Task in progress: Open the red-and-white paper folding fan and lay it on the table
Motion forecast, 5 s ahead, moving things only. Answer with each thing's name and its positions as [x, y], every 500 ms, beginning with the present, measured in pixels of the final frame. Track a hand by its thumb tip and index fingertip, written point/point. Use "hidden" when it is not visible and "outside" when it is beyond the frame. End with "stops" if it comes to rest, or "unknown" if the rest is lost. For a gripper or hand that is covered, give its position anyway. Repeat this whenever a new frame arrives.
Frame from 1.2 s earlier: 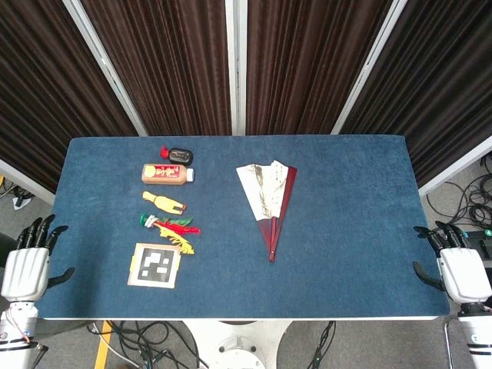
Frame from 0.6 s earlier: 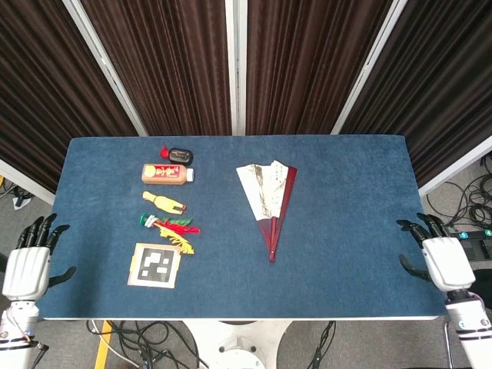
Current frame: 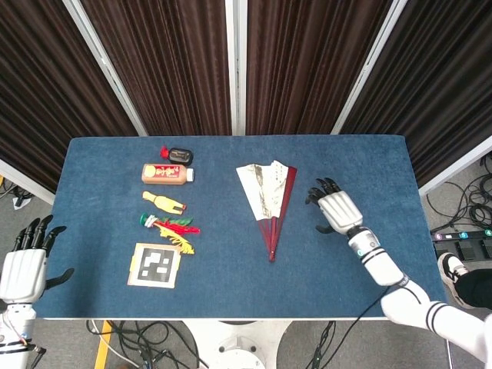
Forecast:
red-and-white paper folding fan: [268, 201] [268, 201] [266, 201] [265, 199] [274, 192] [273, 191] [258, 207] [242, 225] [234, 224] [229, 218] [222, 214]
left robot hand: [73, 269]/[66, 228] [73, 271]/[65, 228] [74, 272]/[67, 230] [75, 272]/[66, 229] [79, 265]/[72, 222] [99, 249]/[93, 203] [132, 234]/[127, 185] [165, 227]/[167, 180] [184, 234]/[203, 199] [210, 236]/[218, 202] [216, 232]/[220, 204]
right robot hand: [317, 228]/[306, 202] [291, 218]/[282, 199] [281, 214]/[273, 201] [278, 211]/[271, 199] [278, 204]/[269, 191] [272, 202]/[263, 190] [263, 213]/[256, 202] [252, 225]/[248, 217] [243, 224]/[238, 215] [237, 217]/[232, 209] [230, 214]/[226, 206]

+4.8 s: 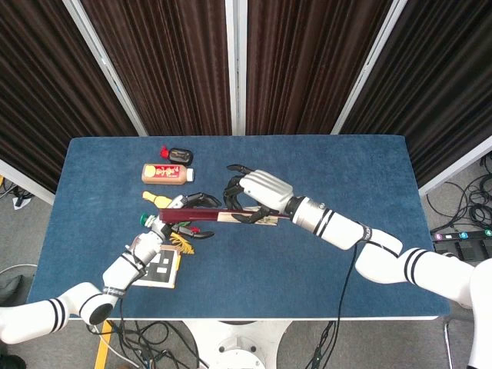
red-and-white paper folding fan: [224, 216] [218, 211] [215, 209] [220, 207] [224, 202] [229, 194] [231, 191] [236, 193] [249, 190] [268, 196] [281, 210]
left robot hand: [214, 234]/[221, 204] [220, 229]/[218, 203] [217, 214]/[214, 202] [202, 215]/[198, 202] [178, 218]/[176, 207] [167, 215]/[162, 202] [160, 213]/[157, 198] [164, 215]/[163, 196] [171, 216]/[173, 189] [175, 216]/[179, 173] [166, 217]/[171, 168]
right robot hand: [232, 215]/[228, 208] [228, 212]/[224, 204] [225, 212]/[221, 204] [238, 209]/[234, 200] [255, 208]/[251, 200] [269, 212]/[263, 202] [276, 214]/[266, 199] [278, 218]/[270, 206] [282, 220]/[276, 208] [289, 230]/[284, 219] [296, 242]/[291, 218]

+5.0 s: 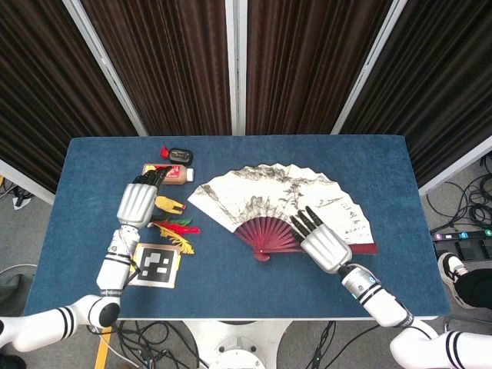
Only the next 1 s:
left robot hand: [166, 217]/[171, 168] [148, 213]/[146, 161] [90, 241]/[81, 193]
right robot hand: [296, 242]/[291, 218] [319, 242]/[308, 215] [401, 244]/[401, 201]

